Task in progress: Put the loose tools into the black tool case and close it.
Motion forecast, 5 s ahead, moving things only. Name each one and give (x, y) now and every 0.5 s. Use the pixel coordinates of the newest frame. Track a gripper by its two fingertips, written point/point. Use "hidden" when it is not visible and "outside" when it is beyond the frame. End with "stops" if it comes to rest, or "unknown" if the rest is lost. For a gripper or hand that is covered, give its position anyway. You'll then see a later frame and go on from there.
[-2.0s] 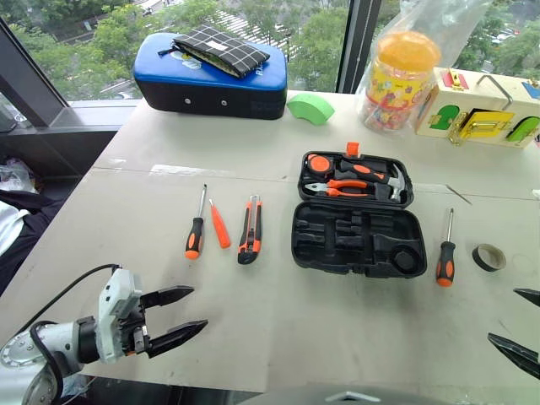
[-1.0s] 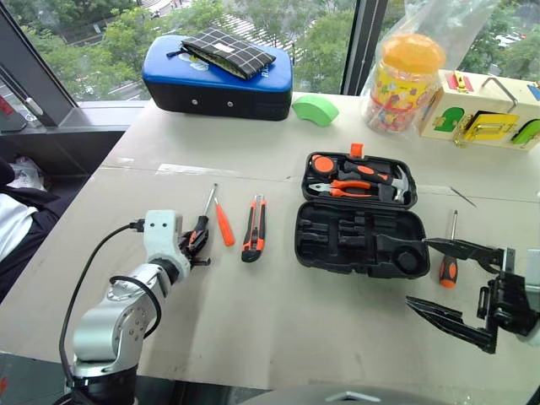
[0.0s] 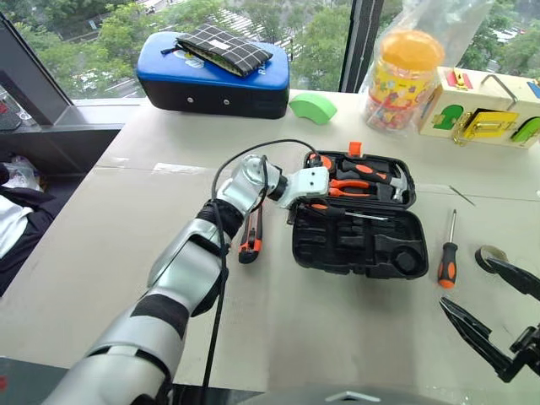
black and orange screwdriver: (450, 254) (450, 254) (450, 254) (445, 251) (435, 211) (380, 187) (371, 213) (372, 222) (372, 227) stops
black tape roll: (493, 260) (493, 260) (493, 260) (487, 255) (484, 254) (484, 254) (489, 257) (490, 257) (490, 257) hidden hidden
black tool case: (359, 218) (355, 213) (355, 213) (350, 211) (348, 210) (348, 210) (354, 212) (352, 214) stops
left gripper: (323, 205)/(321, 213) (331, 186)/(329, 208) (342, 202)/(318, 226) (342, 186)/(346, 205) (327, 191)/(325, 220) (303, 196)/(311, 229) (246, 262)/(251, 304) (237, 268)/(242, 310) (240, 261)/(245, 303) (240, 256)/(249, 294) (210, 225)/(235, 237)
right gripper: (486, 258)/(440, 299) (494, 272)/(447, 313) (489, 266)/(442, 304) (472, 249)/(435, 252) (442, 207)/(426, 219) (388, 190)/(388, 205) (381, 210)/(378, 223) (383, 218)/(379, 232) (381, 219)/(378, 234) (365, 219)/(362, 225) (364, 218)/(360, 225)

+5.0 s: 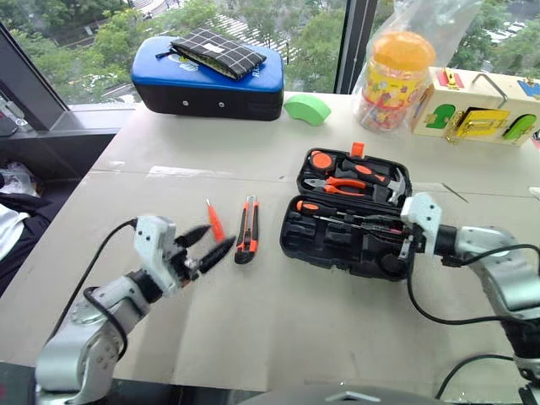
small orange tester screwdriver: (216, 224) (218, 224) (260, 206) (308, 213) (321, 224) (327, 227) stops
left gripper: (210, 225)/(235, 237) (213, 228)/(234, 220) (255, 204)/(267, 209) (298, 207)/(300, 218) (315, 216)/(311, 227) (322, 212)/(319, 222) (324, 195)/(324, 205) (323, 199)/(324, 205) (295, 179)/(301, 184) (257, 174)/(273, 178) (246, 221)/(267, 224)
right gripper: (364, 218)/(360, 225) (368, 214)/(359, 267) (387, 228)/(376, 282) (409, 239)/(389, 290) (419, 244)/(392, 293) (421, 244)/(393, 293) (420, 241)/(392, 290) (418, 237)/(388, 286) (413, 236)/(386, 285) (408, 235)/(382, 284) (403, 230)/(386, 283)

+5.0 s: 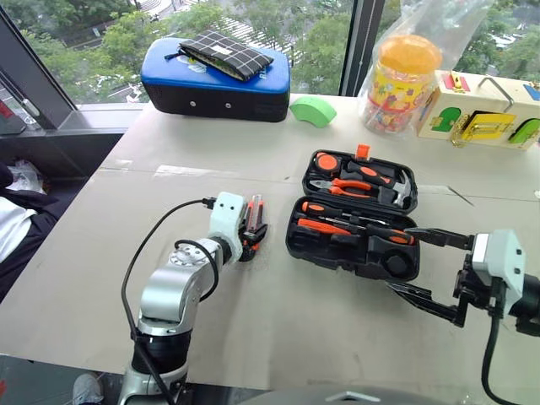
orange and black utility knife: (252, 230) (276, 232) (307, 240) (337, 248) stops
left gripper: (246, 221)/(267, 224) (268, 226)/(281, 233) (300, 232)/(304, 244) (332, 237)/(327, 255) (332, 238)/(330, 250) (330, 236)/(331, 243) (323, 240)/(323, 259) (313, 240)/(314, 277) (317, 245)/(317, 284) (320, 250)/(320, 292) (324, 252)/(321, 297)
right gripper: (403, 230)/(386, 283) (413, 236)/(392, 287) (421, 241)/(396, 289) (429, 246)/(399, 292) (427, 246)/(398, 291) (424, 246)/(396, 290) (415, 233)/(397, 269) (403, 217)/(399, 242) (431, 229)/(425, 248) (460, 241)/(450, 253) (478, 251)/(472, 261)

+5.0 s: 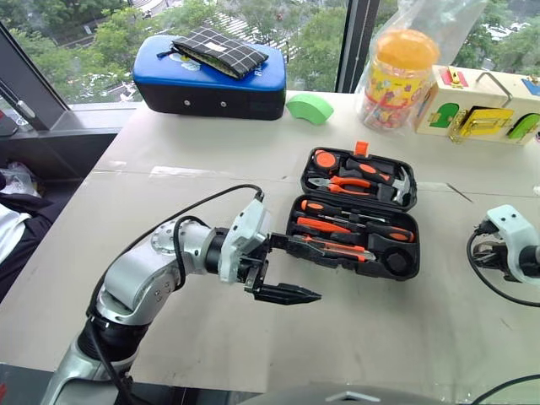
black tape roll: (488, 255) (411, 239) (402, 251) (402, 246) (402, 243) (405, 248) (408, 256) (413, 256) (410, 256) (404, 263) (404, 264)
left gripper: (324, 252)/(321, 297) (317, 256)/(316, 301) (310, 243)/(314, 285) (293, 213)/(304, 239) (287, 217)/(300, 244) (291, 277)/(290, 323) (298, 297)/(298, 354) (305, 268)/(310, 316) (306, 261)/(311, 305) (311, 253)/(316, 298) (292, 207)/(303, 229)
right gripper: (478, 251)/(472, 261) (402, 243)/(395, 253) (394, 253)/(386, 270) (396, 245)/(385, 271) (395, 243)/(383, 272) (399, 250)/(389, 269) (403, 258)/(396, 272) (406, 259)/(398, 276) (400, 256)/(394, 289) (404, 257)/(392, 299) (393, 215)/(391, 243)

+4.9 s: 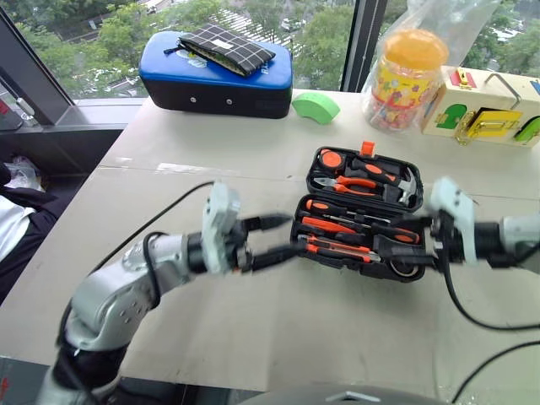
black and orange screwdriver: (343, 212) (339, 213) (339, 213) (339, 213) (325, 202) hidden hidden hidden hidden hidden hidden
black and orange screwdriver: (380, 230) (377, 231) (377, 231) (377, 231) (362, 216) (352, 222) hidden hidden hidden hidden hidden
small orange tester screwdriver: (331, 227) (327, 228) (327, 228) (327, 228) (315, 218) (304, 224) hidden hidden hidden hidden hidden
orange and black utility knife: (339, 250) (336, 251) (336, 251) (336, 251) (324, 239) (313, 245) hidden hidden hidden hidden hidden
black tape roll: (404, 264) (402, 265) (402, 265) (402, 265) (388, 245) (377, 250) hidden hidden hidden hidden hidden
black tool case: (360, 215) (357, 216) (357, 216) (357, 216) (347, 194) (336, 217) (330, 223) (327, 208) (323, 197) stops
left gripper: (293, 218)/(305, 246) (287, 162)/(297, 163) (319, 167)/(322, 172) (315, 170)/(317, 176) (290, 161)/(291, 168) (253, 184)/(258, 194) (244, 198)/(249, 205) (274, 203)/(279, 211) (300, 209)/(305, 217) stops
right gripper: (390, 223)/(389, 256) (404, 186)/(402, 191) (413, 184)/(410, 188) (411, 183)/(409, 188) (410, 168)/(409, 174) (429, 219)/(419, 230) (420, 252)/(411, 263) (397, 234)/(390, 241) (367, 223)/(363, 227) (343, 226)/(340, 231) (336, 224)/(333, 230)

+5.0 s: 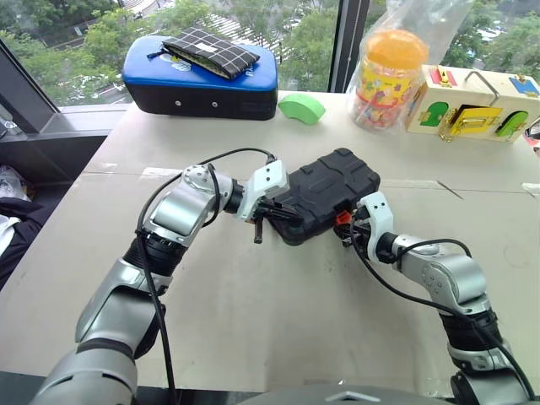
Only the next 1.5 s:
left gripper: (298, 211)/(303, 219) (296, 212)/(301, 220) (288, 213)/(295, 223) (263, 210)/(275, 233)
right gripper: (336, 224)/(333, 230) (343, 213)/(340, 218) (354, 210)/(347, 220) (413, 221)/(390, 254)

